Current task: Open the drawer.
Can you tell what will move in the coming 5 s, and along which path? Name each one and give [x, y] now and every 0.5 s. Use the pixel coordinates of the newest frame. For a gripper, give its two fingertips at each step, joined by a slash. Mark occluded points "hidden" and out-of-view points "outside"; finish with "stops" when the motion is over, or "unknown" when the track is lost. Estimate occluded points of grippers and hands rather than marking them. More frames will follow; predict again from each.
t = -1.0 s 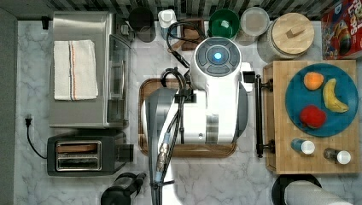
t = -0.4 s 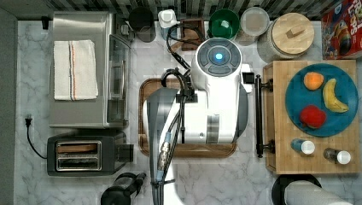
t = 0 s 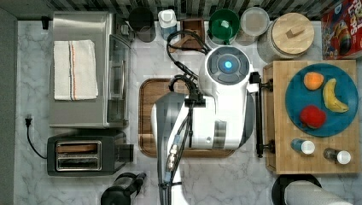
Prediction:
wooden drawer with black handle: [303, 117] [303, 117] [303, 117] [303, 117] [303, 117] [303, 117] [303, 117] [303, 117] [303, 117] [302, 117] [295, 117]
gripper: [224, 105]/[200, 89] [244, 112]/[217, 105] [261, 113]/[233, 112] [274, 112]/[247, 113] [285, 106]/[258, 107] [278, 114]/[253, 115] [267, 121]/[243, 122] [264, 124]/[242, 124] [264, 125]/[242, 123] [264, 125]/[241, 120] [254, 119]/[231, 114]

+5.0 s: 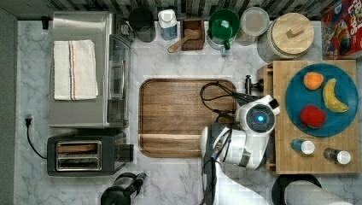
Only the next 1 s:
wooden drawer with black handle: [295, 117] [271, 117] [252, 117]
gripper: [254, 119]/[231, 114] [228, 113]/[206, 110] [206, 112]/[183, 109]

